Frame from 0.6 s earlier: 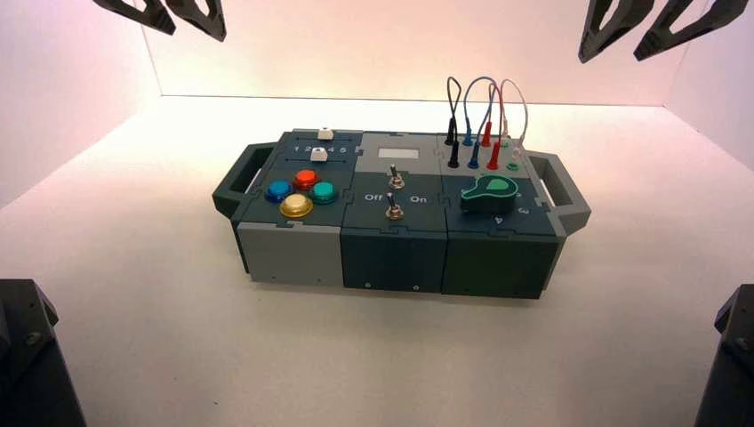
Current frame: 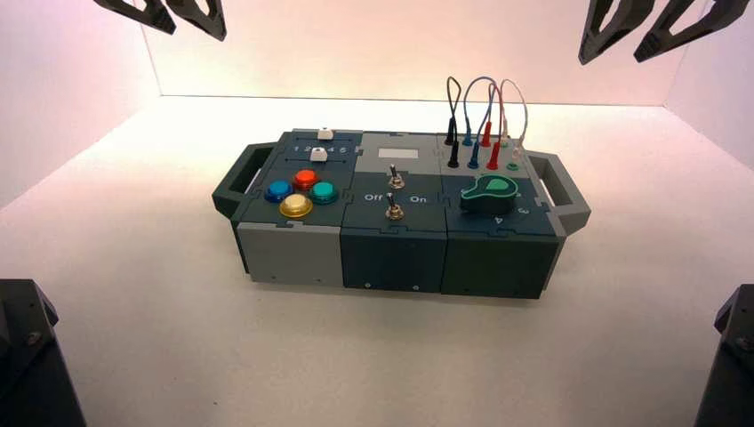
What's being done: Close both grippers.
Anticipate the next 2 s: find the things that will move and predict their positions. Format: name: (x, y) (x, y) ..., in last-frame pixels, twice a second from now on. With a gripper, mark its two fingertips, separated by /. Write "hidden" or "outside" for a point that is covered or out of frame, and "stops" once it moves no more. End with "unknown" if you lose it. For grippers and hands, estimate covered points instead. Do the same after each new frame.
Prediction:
left gripper: (172, 33)/(223, 40) (182, 31)/(212, 35) (187, 31)/(205, 33) (190, 32)/(199, 32) (192, 32)/(196, 32)
right gripper: (582, 64)/(637, 61) (595, 63)/(626, 61) (602, 62)/(620, 61) (608, 62)/(616, 61) (611, 61)/(614, 61)

